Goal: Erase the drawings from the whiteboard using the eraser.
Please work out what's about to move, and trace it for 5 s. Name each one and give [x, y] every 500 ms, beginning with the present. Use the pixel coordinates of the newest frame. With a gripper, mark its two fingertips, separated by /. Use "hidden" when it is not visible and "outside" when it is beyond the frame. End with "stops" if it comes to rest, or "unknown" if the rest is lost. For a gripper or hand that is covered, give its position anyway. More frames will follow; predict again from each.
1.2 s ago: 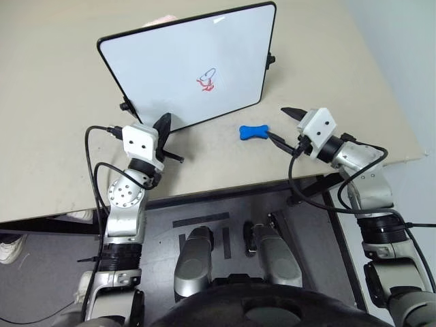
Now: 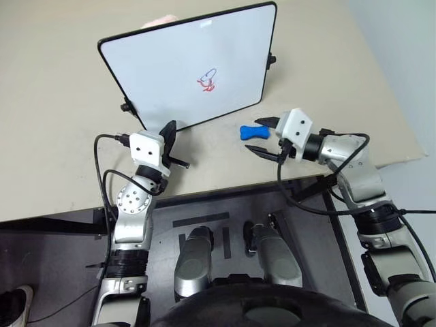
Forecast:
blue bone-shaped eraser: [254, 132] [255, 130] [254, 130] [253, 130] [253, 129] [254, 129] [254, 129] [249, 111] [230, 82] [210, 84] [213, 77]
right gripper: [254, 121]/[245, 146] [255, 127]/[245, 150] [253, 128]/[248, 141] [253, 129]/[249, 138] [253, 129]/[250, 136] [254, 129]/[250, 134] [254, 129]/[251, 133] [250, 113]/[247, 116] [231, 84]/[229, 88] [212, 85]/[210, 90] [213, 78]/[212, 83]

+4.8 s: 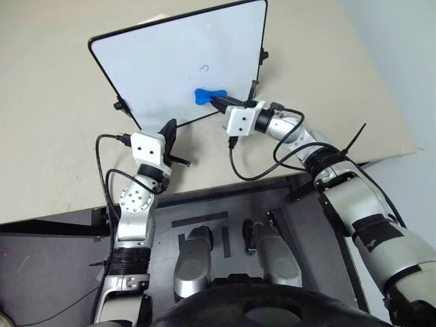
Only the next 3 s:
blue bone-shaped eraser: [210, 96] [209, 80] [198, 83] [196, 59] [217, 90] [238, 120] [251, 138]
right gripper: [211, 97]/[209, 102] [210, 80]/[208, 86] [200, 84]/[198, 90] [197, 62]/[195, 68] [217, 87]/[214, 101] [237, 112]/[232, 133] [251, 121]/[245, 144]

